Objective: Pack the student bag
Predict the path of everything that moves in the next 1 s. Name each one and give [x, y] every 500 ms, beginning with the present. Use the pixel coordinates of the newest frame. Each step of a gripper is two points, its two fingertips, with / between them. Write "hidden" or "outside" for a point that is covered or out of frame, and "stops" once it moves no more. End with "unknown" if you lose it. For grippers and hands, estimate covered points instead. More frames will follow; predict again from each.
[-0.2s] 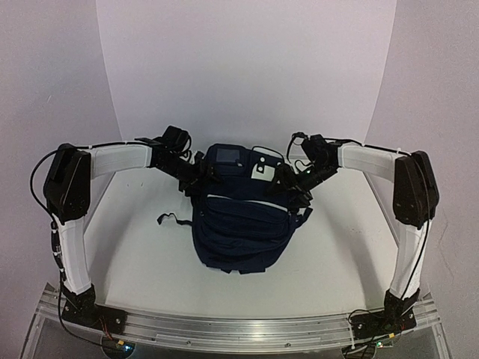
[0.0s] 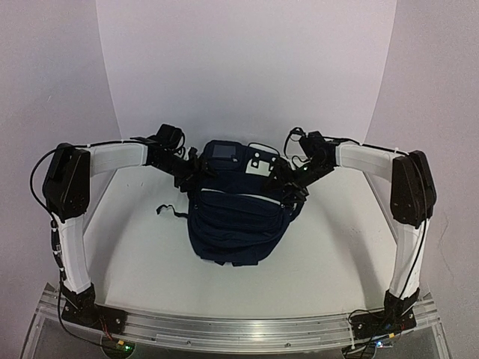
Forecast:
left gripper: [216, 176]/[195, 192] [195, 164]/[172, 182] [158, 144]/[135, 162]
right gripper: [265, 188]/[282, 203] [291, 171]/[308, 183] [338, 155]/[356, 167]

